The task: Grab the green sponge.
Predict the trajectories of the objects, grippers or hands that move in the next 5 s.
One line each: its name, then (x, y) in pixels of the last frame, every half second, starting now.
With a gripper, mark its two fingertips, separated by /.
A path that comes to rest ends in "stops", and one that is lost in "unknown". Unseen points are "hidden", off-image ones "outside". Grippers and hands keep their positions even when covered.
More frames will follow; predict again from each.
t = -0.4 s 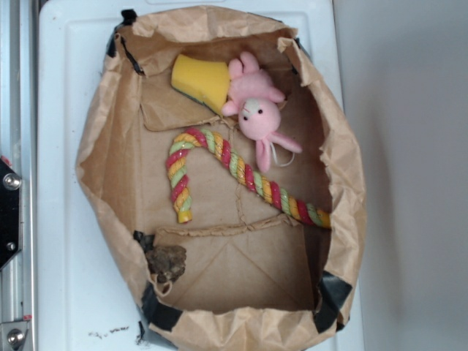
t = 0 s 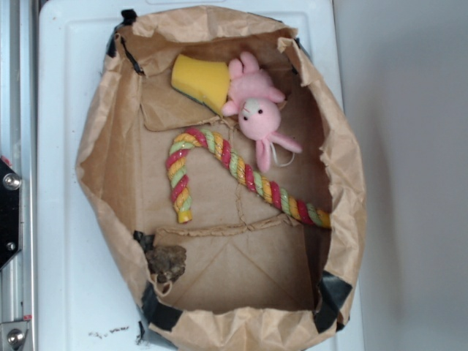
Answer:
black robot gripper: outside outside (157, 186)/(186, 88) (175, 180)/(203, 85) (179, 146)/(201, 51) (179, 147)/(201, 52) (162, 152)/(186, 55) (185, 140)/(207, 50) (200, 132)/(220, 48) (204, 131)/(223, 49) (206, 129)/(224, 54)

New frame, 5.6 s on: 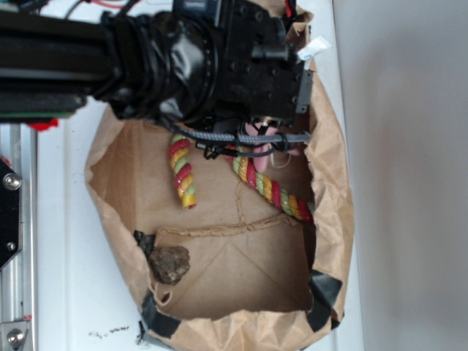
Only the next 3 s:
yellow and green sponge: hidden hidden hidden hidden (171, 92) (163, 113) (165, 129)
multicolored twisted rope: (237, 167) (231, 173) stops
black robot gripper: (208, 119)/(221, 62) (208, 108)/(217, 71) (207, 104)/(215, 71) (201, 106)/(210, 70) (187, 113)/(196, 75) (181, 132)/(189, 92) (190, 145)/(194, 102)

